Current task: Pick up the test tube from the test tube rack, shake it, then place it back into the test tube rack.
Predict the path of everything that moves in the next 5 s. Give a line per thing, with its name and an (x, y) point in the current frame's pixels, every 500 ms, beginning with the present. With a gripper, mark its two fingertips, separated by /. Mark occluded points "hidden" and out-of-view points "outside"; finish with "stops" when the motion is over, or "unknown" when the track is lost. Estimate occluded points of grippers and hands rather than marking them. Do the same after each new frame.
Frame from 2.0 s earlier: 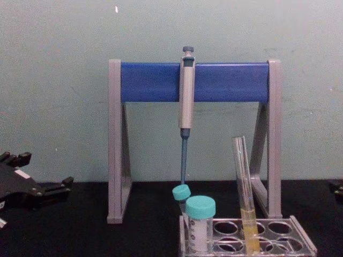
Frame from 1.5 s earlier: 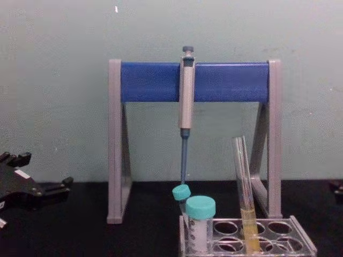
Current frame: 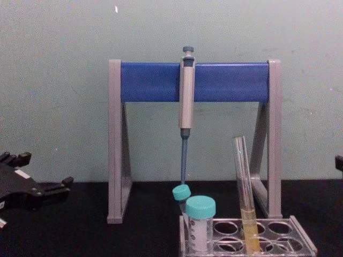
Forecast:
robot's right gripper: (341, 163)/outside (308, 153)/outside (265, 162)/(297, 139) (238, 159)/(270, 141) (228, 171)/(259, 154) (225, 175)/(256, 159) (225, 173)/(256, 158) (226, 173)/(256, 158) (231, 170)/(250, 160) (238, 167)/(246, 163) (239, 167)/(246, 163)

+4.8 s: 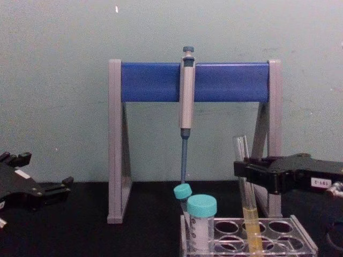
glass test tube with yellow liquid: (248, 196) (251, 190) (270, 128) (278, 104) (271, 108) (279, 127) (291, 137) (280, 124) (276, 125) (303, 140) (295, 130)
robot's right gripper: (239, 167)/(246, 163) (242, 155)/(249, 151) (269, 82)/(277, 80) (279, 68)/(287, 66) (274, 72)/(282, 70) (267, 92)/(272, 90) (294, 105)/(300, 100) (278, 89)/(285, 86) (260, 84)/(266, 82) (300, 103)/(304, 100) (294, 97)/(301, 93)

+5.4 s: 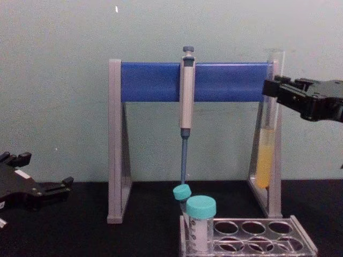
glass test tube with yellow liquid: (270, 119) (282, 139) (288, 124) (278, 113) (275, 117) (278, 123) (276, 124) (270, 135) (263, 157) (258, 176) (256, 185)
robot's right gripper: (268, 85)/(275, 82) (280, 99)/(285, 97) (295, 98)/(302, 94) (273, 75)/(280, 72) (276, 79)/(282, 78) (278, 87)/(284, 84) (275, 87)/(281, 84) (268, 96)/(274, 92) (259, 121)/(265, 118) (253, 142)/(259, 138) (250, 155)/(255, 151)

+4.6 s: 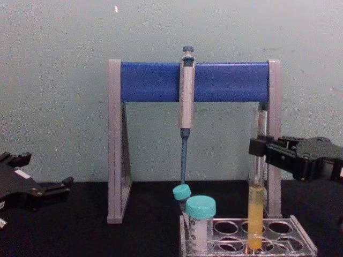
glass test tube with yellow liquid: (257, 180) (255, 186) (254, 192) (252, 196) (251, 197) (251, 197) (249, 197) (245, 197) stops
robot's right gripper: (252, 145)/(258, 141) (249, 158)/(255, 154) (247, 164)/(253, 160) (245, 167)/(250, 162) (243, 168)/(249, 164) (244, 168)/(249, 163) (242, 168)/(250, 162) (235, 173)/(255, 158) (233, 175)/(257, 156) (274, 91)/(305, 84) (313, 145)/outside

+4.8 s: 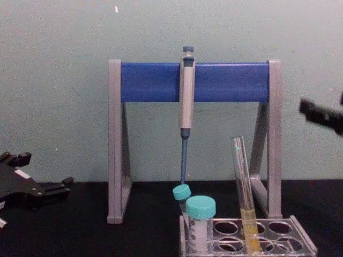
robot's right gripper: (305, 112)/outside (314, 187)/outside (313, 195)/outside stops

